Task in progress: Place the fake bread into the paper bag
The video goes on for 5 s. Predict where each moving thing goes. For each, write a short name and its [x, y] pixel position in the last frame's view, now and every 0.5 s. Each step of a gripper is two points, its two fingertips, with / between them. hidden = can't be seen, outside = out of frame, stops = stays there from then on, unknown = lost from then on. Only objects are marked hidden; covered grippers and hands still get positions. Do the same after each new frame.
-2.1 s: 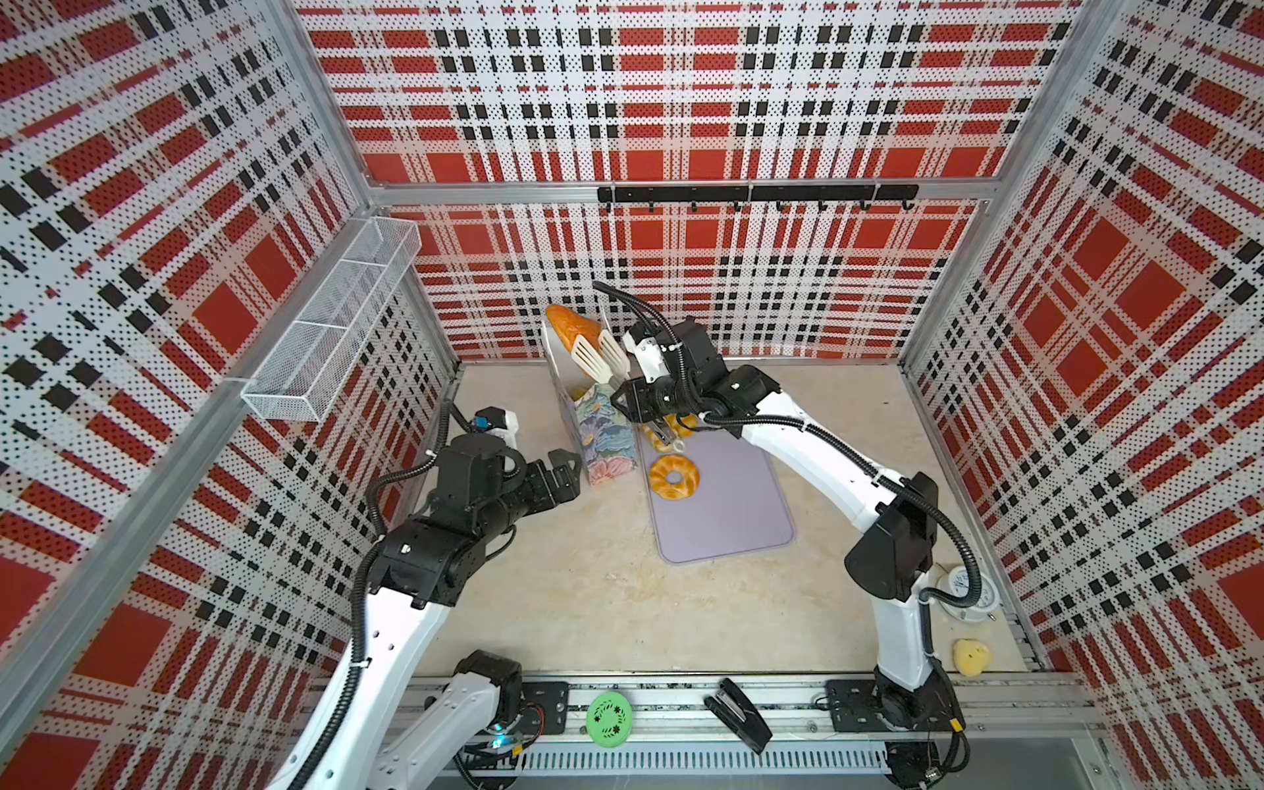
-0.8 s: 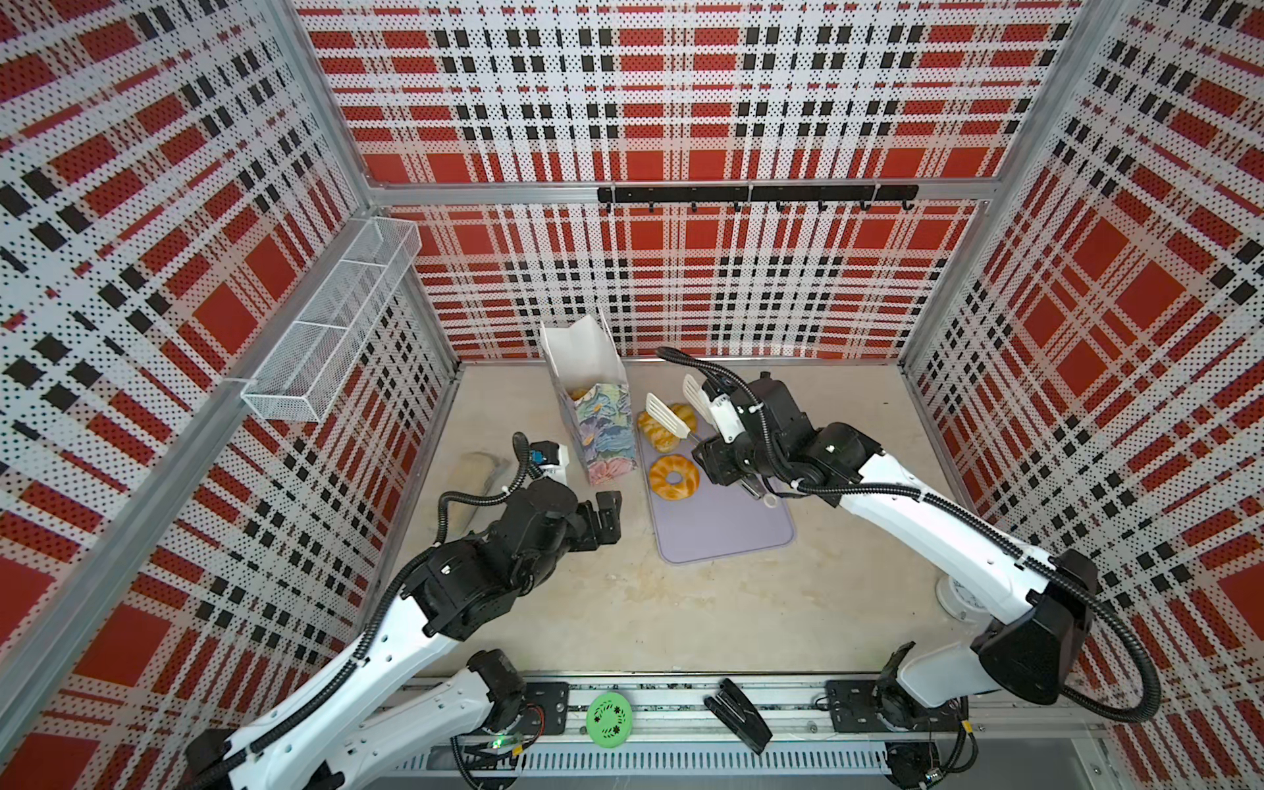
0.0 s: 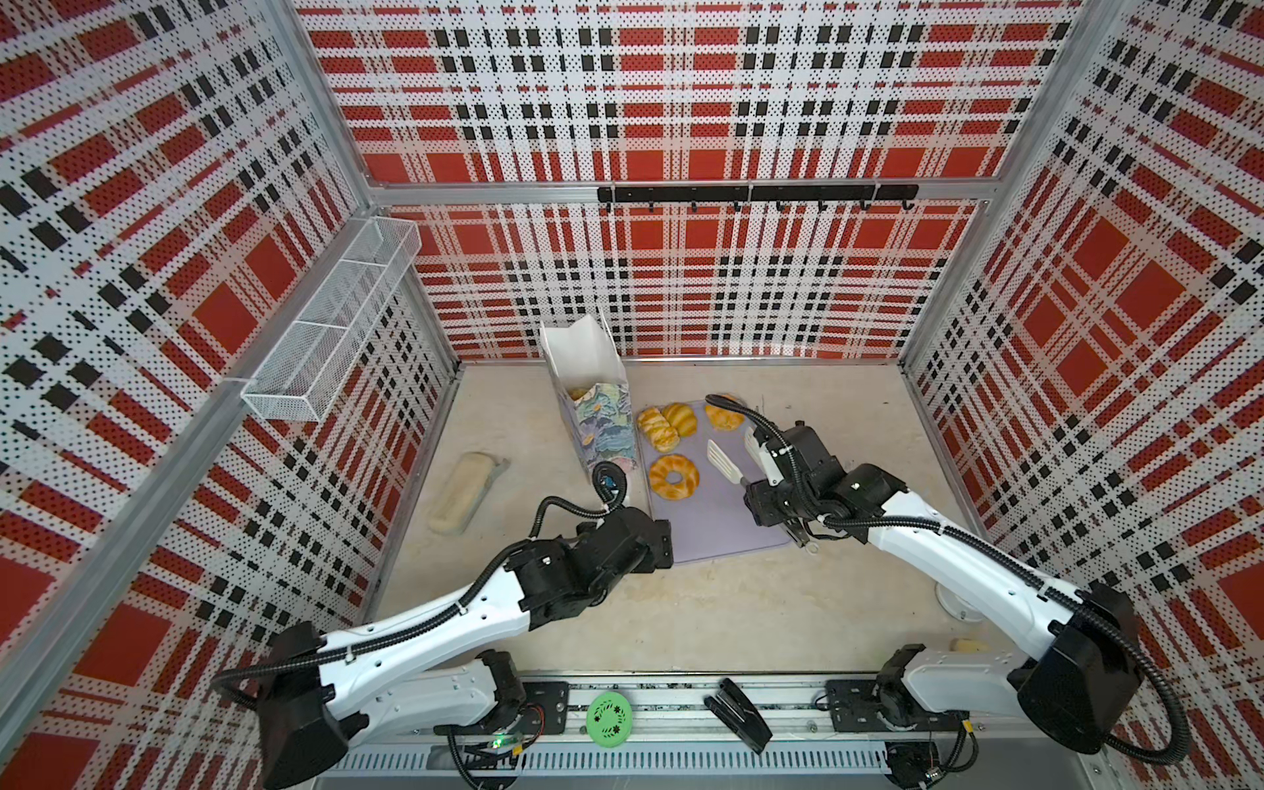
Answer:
ring-shaped bread: [673, 476] [673, 476] [673, 476] [674, 476] [682, 480] [701, 493] stops
robot's left gripper: [615, 526]/[668, 526] [620, 541]/[671, 539] [611, 555]/[662, 551] [614, 562]/[665, 560] [618, 559]/[669, 558] [628, 553]/[679, 553] [636, 553]/[687, 555] stops
robot's right gripper: [747, 498]/[774, 489] [748, 517]/[774, 509] [725, 502]/[748, 495] [710, 493]/[731, 485] [719, 499]/[732, 493] [747, 522]/[761, 515] [756, 521]/[777, 511] [751, 518]/[771, 508] stops

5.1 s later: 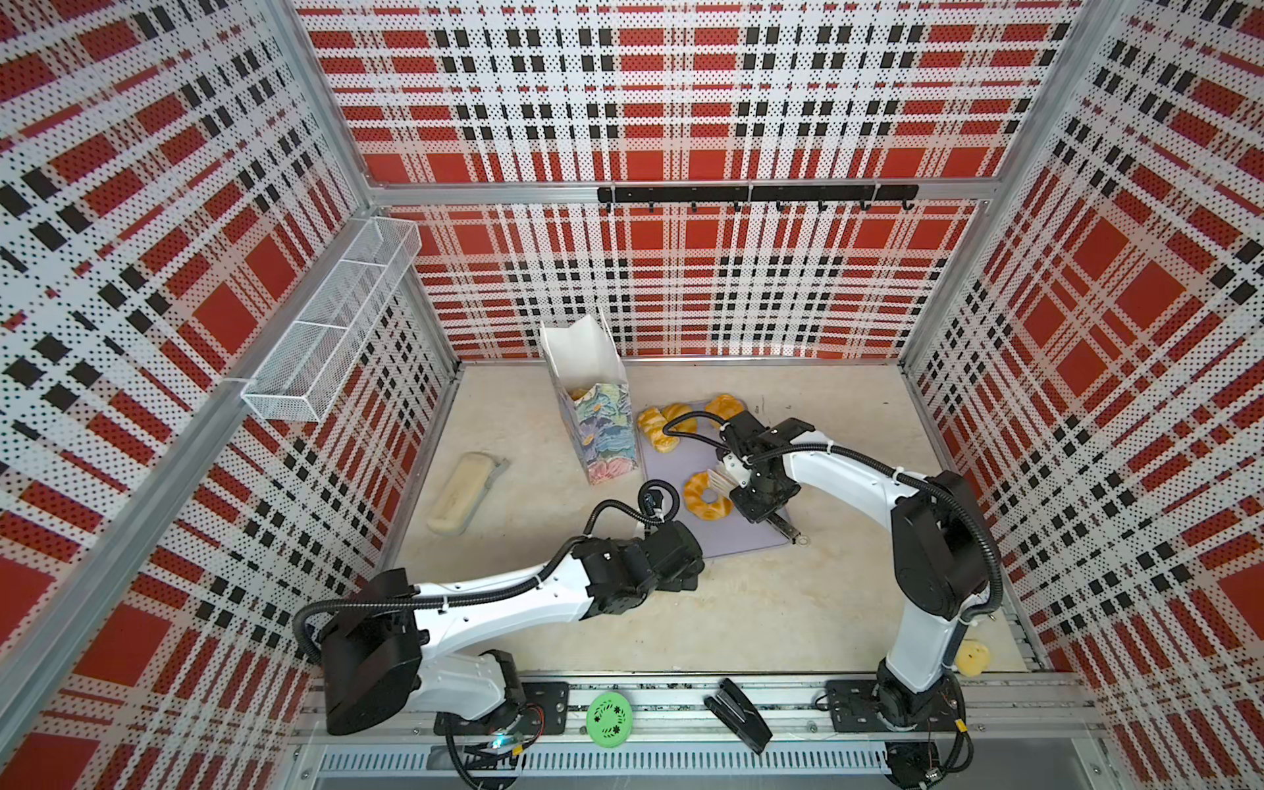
ring-shaped bread: [705, 496] [705, 494] [703, 481] [699, 464] [687, 436] [668, 403] [643, 378] [620, 369] [598, 361] [585, 355] hidden
robot's left gripper: [639, 553]/[691, 557] [630, 545]/[682, 547] [625, 535]/[678, 537] [620, 518]/[674, 520] [613, 501]/[668, 505] [591, 489]/[647, 491] [557, 470]/[615, 465] [528, 469]/[583, 457] [526, 470]/[580, 457] [526, 474]/[580, 461] [529, 482]/[582, 469]
robot's right gripper: [752, 516]/[761, 510] [751, 516]/[760, 510] [750, 506]/[759, 500] [745, 495]/[755, 491] [735, 472]/[745, 468] [717, 447]/[728, 442] [685, 416]/[697, 410] [654, 397]/[666, 391] [635, 385]/[648, 379] stops

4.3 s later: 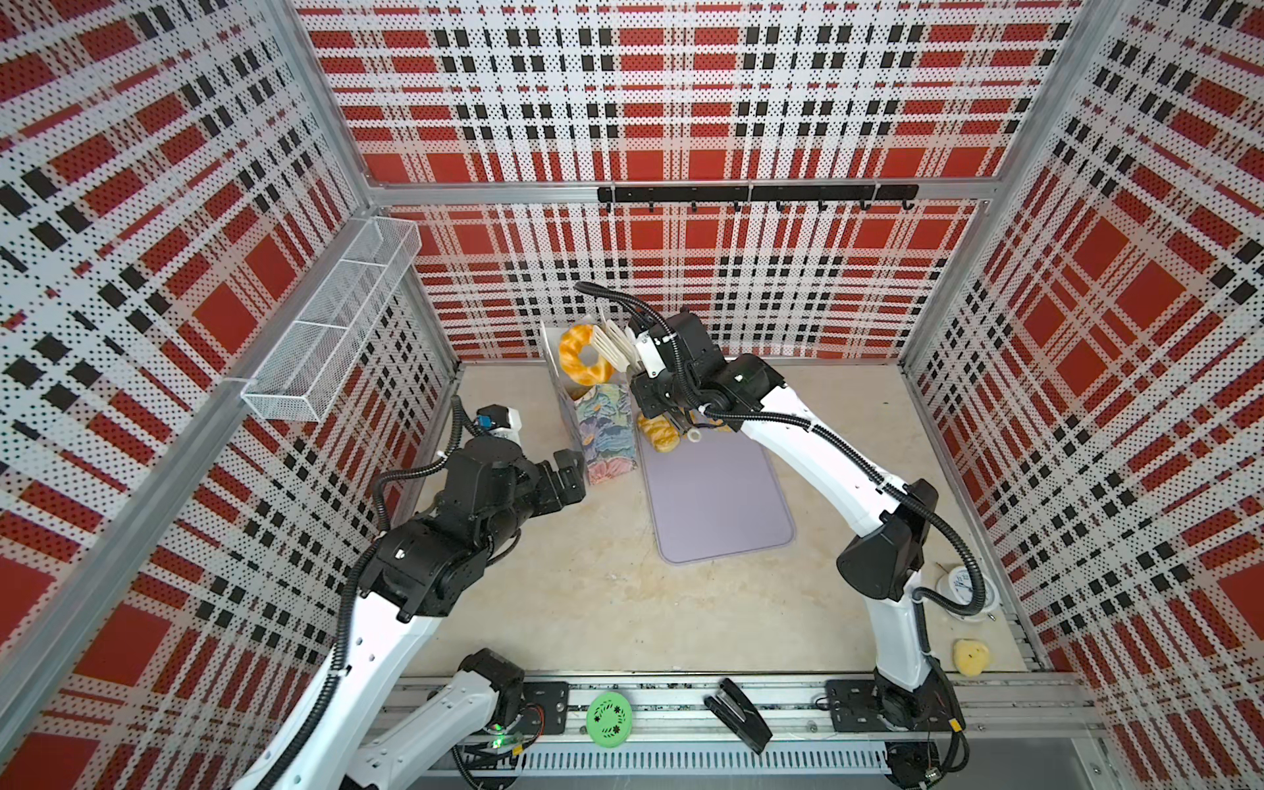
robot's left gripper: [525, 471]/[580, 458] [527, 479]/[581, 466] [529, 484]/[582, 471] [535, 487]/[589, 476] [556, 501]/[612, 493] [581, 511]/[636, 505] [607, 523]/[661, 519] [624, 528]/[676, 525] [633, 534]/[685, 533] stops
robot's right gripper: [633, 388]/[646, 382] [629, 381]/[645, 373] [625, 384]/[648, 373] [642, 398]/[664, 384] [696, 420]/[719, 406] [761, 460]/[786, 449] [763, 474]/[789, 466] [756, 475]/[780, 467] [747, 461]/[773, 452] [742, 453]/[769, 445] [736, 445]/[763, 437]

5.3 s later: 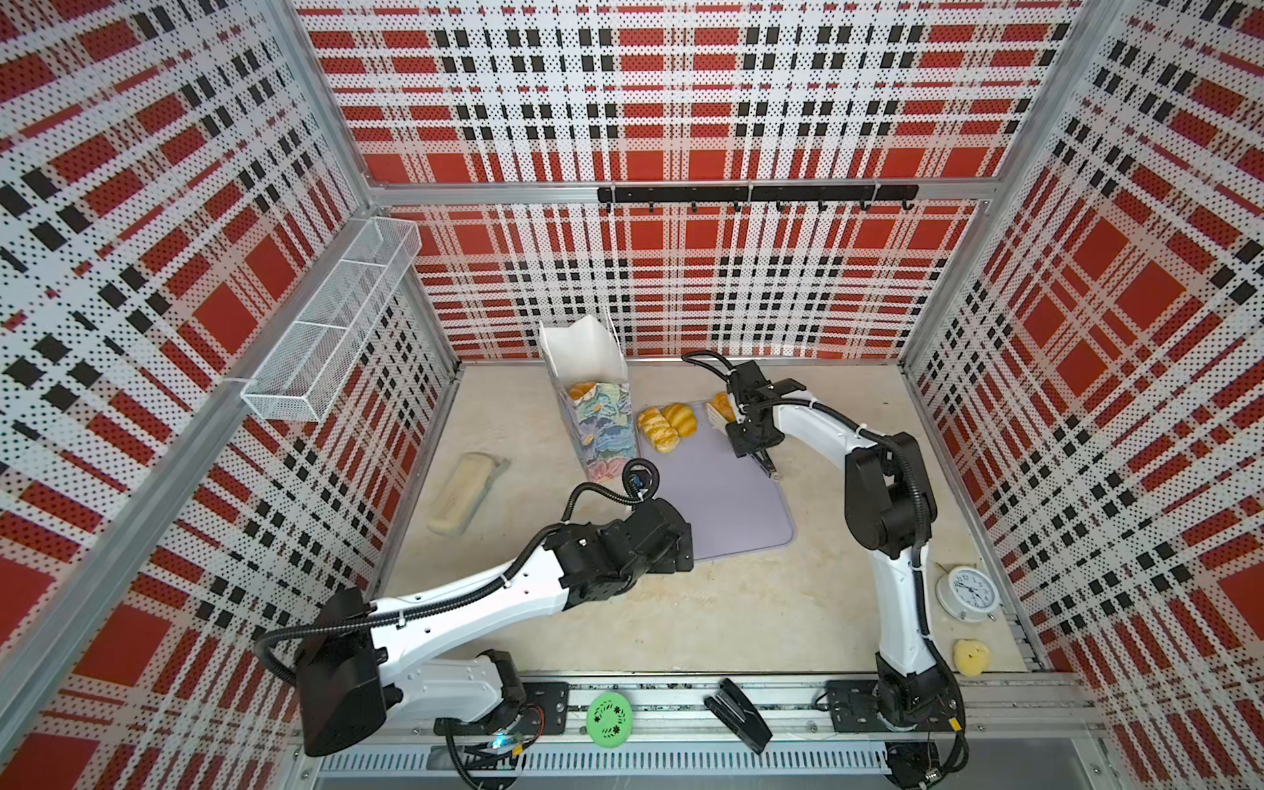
round golden bun: [725, 409] [728, 425] [731, 437] [732, 432] [727, 431] [702, 434] [684, 423] [663, 398] [638, 367] [605, 350] [593, 342]
robot's left gripper: [636, 537]/[689, 538] [637, 535]/[689, 536] [634, 527]/[687, 527] [635, 519]/[688, 519] [629, 506]/[683, 506] [620, 502]/[674, 503] [590, 492]/[646, 490] [574, 484]/[630, 483] [555, 476]/[613, 473] [532, 469]/[588, 461] [525, 470]/[580, 459]
robot's right gripper: [739, 447]/[759, 440] [745, 467]/[763, 461] [752, 477]/[771, 471] [752, 472]/[773, 466] [748, 475]/[768, 469] [727, 480]/[747, 474] [712, 473]/[731, 467] [692, 454]/[711, 447] [671, 425]/[689, 417] [639, 409]/[657, 400] [623, 398]/[642, 389]

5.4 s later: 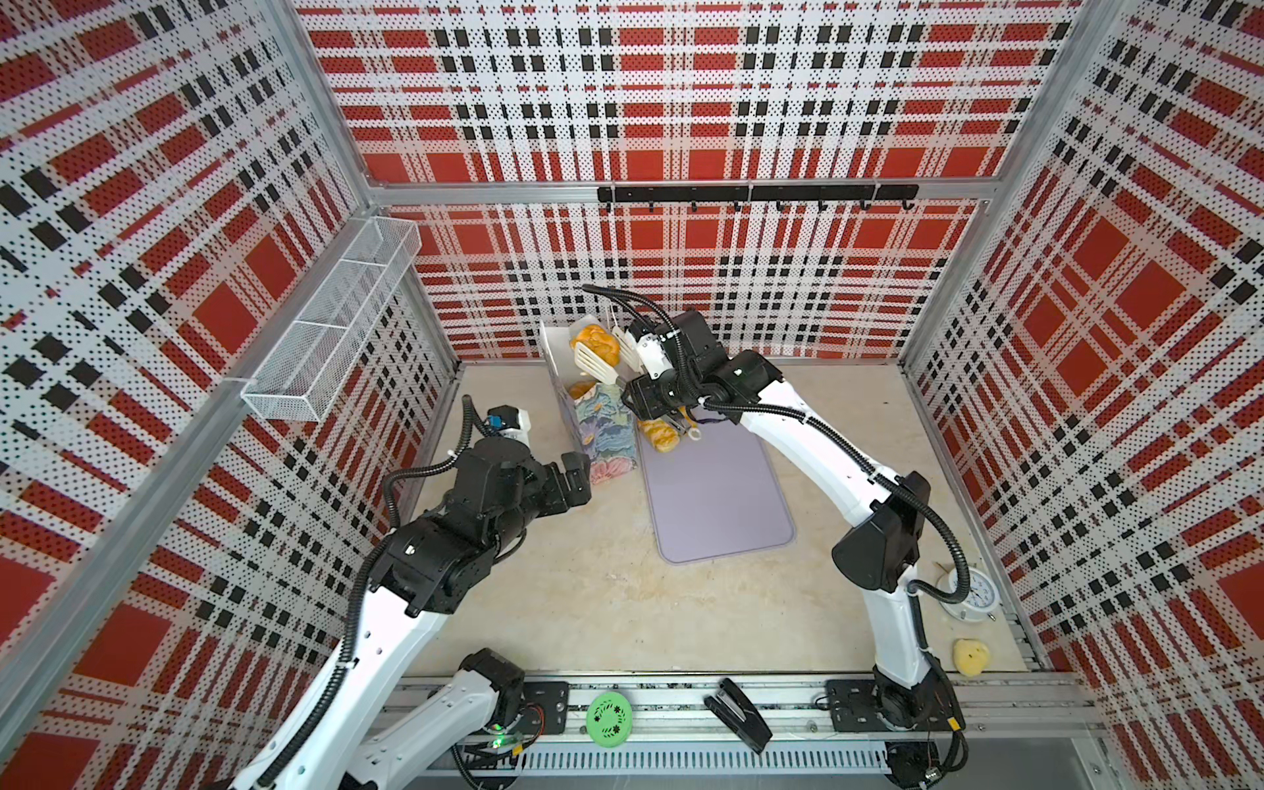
round golden bun: [596, 346] [592, 383] stops
robot's left gripper: [532, 471]/[586, 460] [533, 473]/[587, 462] [537, 476]/[590, 466] [540, 489]/[595, 480] [555, 507]/[610, 500] [569, 523]/[622, 515] [579, 535]/[630, 526] [586, 543]/[635, 534] stops
robot's right gripper: [623, 400]/[646, 388] [623, 396]/[649, 382] [636, 399]/[663, 383] [680, 418]/[708, 401] [704, 456]/[731, 441] [704, 479]/[729, 465] [699, 495]/[723, 482] [695, 494]/[716, 483] [694, 486]/[713, 477] stops

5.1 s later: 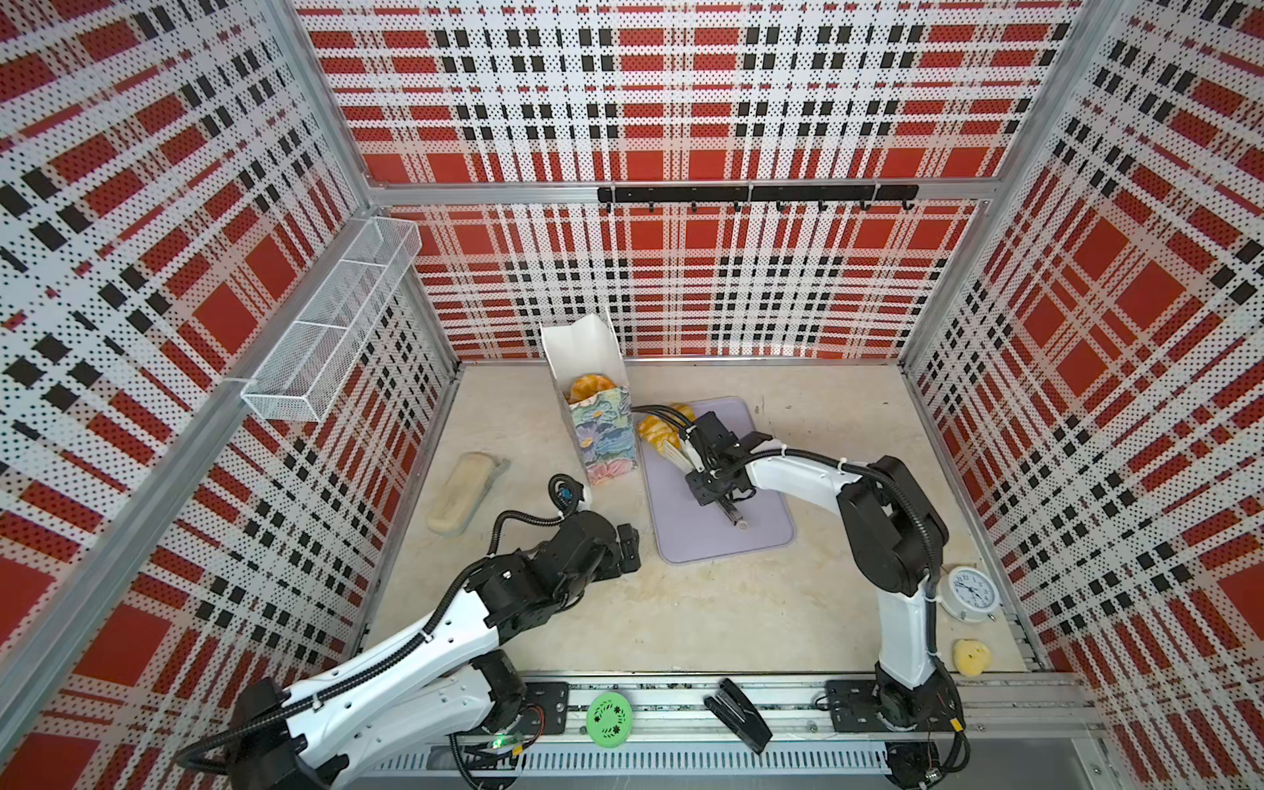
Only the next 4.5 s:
twisted oblong bread roll: [660, 433] [685, 468] [685, 468] [685, 468] [685, 470] [685, 468] [685, 457] [682, 450] [674, 438] [667, 427]
robot's left gripper: [587, 545]/[636, 535] [591, 546]/[641, 537] [599, 549]/[648, 542] [611, 555]/[660, 550] [614, 555]/[663, 551] [617, 549]/[666, 545] [618, 539]/[668, 537] [610, 526]/[661, 523] [603, 512]/[655, 510] [596, 502]/[650, 500]
robot's right gripper: [699, 489]/[708, 483] [729, 521]/[744, 513] [728, 524]/[748, 510] [724, 519]/[744, 504] [722, 517]/[738, 504] [726, 519]/[739, 510] [724, 507]/[737, 499] [722, 503]/[735, 495] [717, 502]/[730, 494] [707, 489]/[720, 481]

